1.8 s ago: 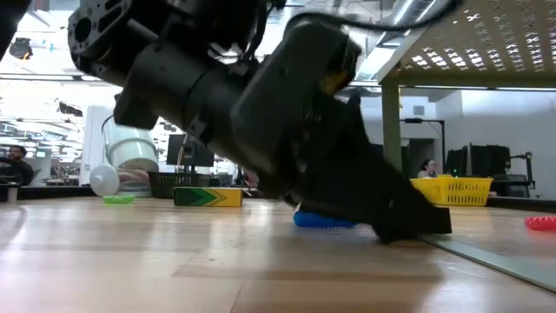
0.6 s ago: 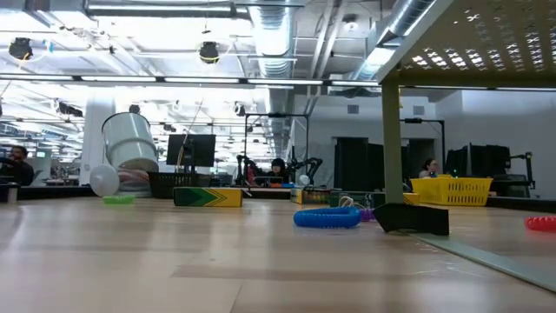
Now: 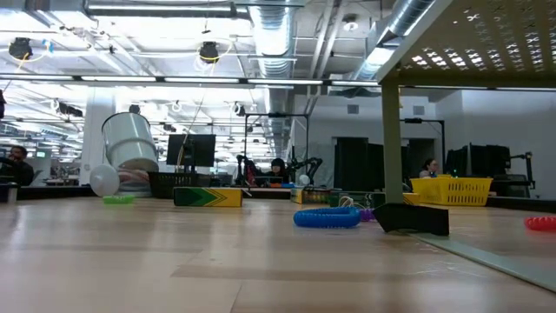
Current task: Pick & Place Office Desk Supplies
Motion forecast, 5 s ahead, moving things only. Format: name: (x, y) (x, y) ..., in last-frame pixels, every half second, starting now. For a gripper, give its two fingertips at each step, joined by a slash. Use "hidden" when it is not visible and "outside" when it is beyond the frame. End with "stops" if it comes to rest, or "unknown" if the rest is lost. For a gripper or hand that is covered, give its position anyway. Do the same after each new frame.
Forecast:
black strap piece: hidden hidden hidden hidden hidden hidden (401, 113) (429, 135) (446, 150) (439, 150) hidden
robot's right gripper: outside outside outside outside outside outside (402, 86)/(402, 86) (434, 137)/(434, 137) (451, 144)/(451, 144) (445, 144)/(449, 144) (437, 142)/(446, 142)

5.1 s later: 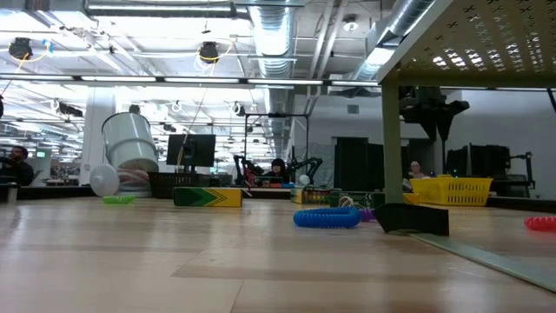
black strap piece: (412, 219) (412, 219) (412, 219) (412, 219) (412, 219) (412, 219) (412, 217) (413, 214) (362, 150) hidden hidden
blue coil keychain: (327, 217) (327, 217) (327, 217) (327, 217) (327, 217) (327, 217) (326, 218) (324, 218) (310, 219) (304, 219) (304, 219)
robot's left gripper: outside outside outside (198, 5)/outside (333, 120)/(346, 86) (372, 186)/(397, 174) (382, 217)/(407, 211) (381, 221)/(388, 219) (353, 158)/(353, 158) (286, 11)/(286, 11) outside
robot's right gripper: (436, 142)/(445, 142) (429, 128)/(440, 130) (362, 18)/(367, 30) outside outside outside outside outside outside outside outside

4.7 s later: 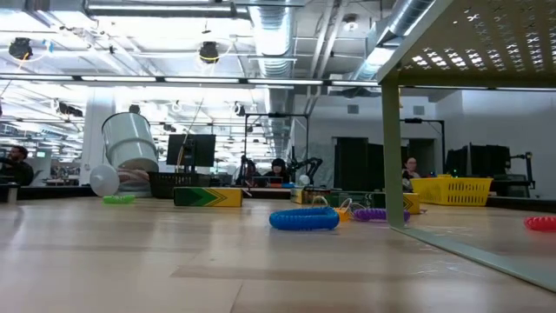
robot's right gripper: outside outside outside outside outside outside outside outside outside (359, 3)/(359, 3) (393, 109)/(393, 109)

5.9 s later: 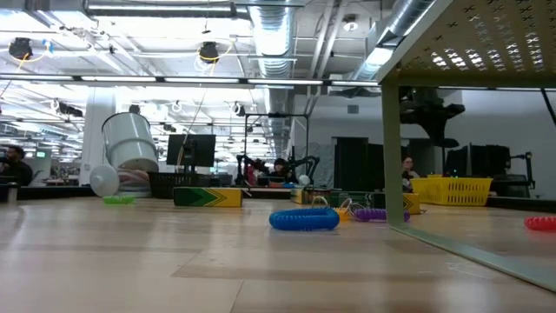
black strap piece: (446, 143) (459, 148) (467, 154) (473, 157) (467, 158) hidden hidden hidden hidden hidden hidden
robot's left gripper: outside outside outside outside outside outside outside outside outside (222, 12)/outside outside
robot's right gripper: (441, 146)/(441, 146) (457, 151)/(457, 151) (476, 162)/(476, 162) (473, 156)/(473, 156) (468, 158)/(468, 157) (469, 158)/(469, 156) (428, 131)/(433, 129) (380, 44)/(380, 44) outside outside (486, 78)/(486, 78)

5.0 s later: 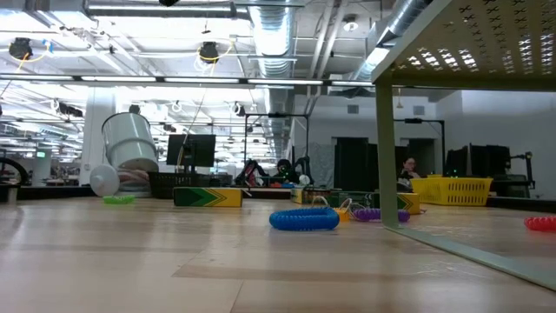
robot's left gripper: outside outside outside outside outside outside outside outside (119, 49)/(109, 30) (105, 78)/(91, 61) (103, 70)/(89, 51)
robot's right gripper: (486, 78)/(486, 78) outside (533, 104)/(534, 104) (530, 75)/(542, 87) (507, 109)/(525, 116) (491, 123)/(528, 127) (486, 172)/(524, 172) (499, 190)/(544, 191) (528, 185)/outside (522, 190)/outside (540, 235)/outside

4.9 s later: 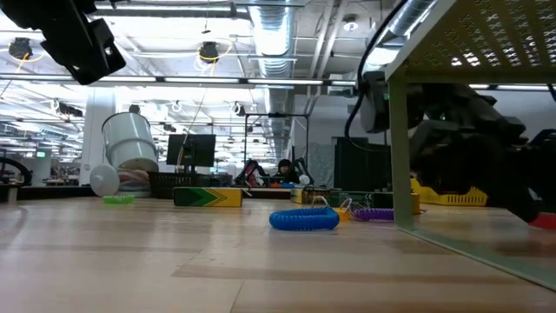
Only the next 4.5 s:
red coil keychain: (547, 221) (552, 215) (549, 211) (530, 195) (444, 131) (330, 45) hidden hidden hidden hidden
robot's left gripper: (103, 71)/(90, 51) (105, 67)/(91, 47) (107, 65)/(93, 45) (107, 63)/(93, 41) (105, 60)/(93, 37) outside outside outside outside outside
robot's right gripper: (541, 231)/outside (542, 243)/outside outside (549, 203)/(550, 203) (426, 141)/(426, 141) (311, 5)/(311, 5) outside outside outside outside

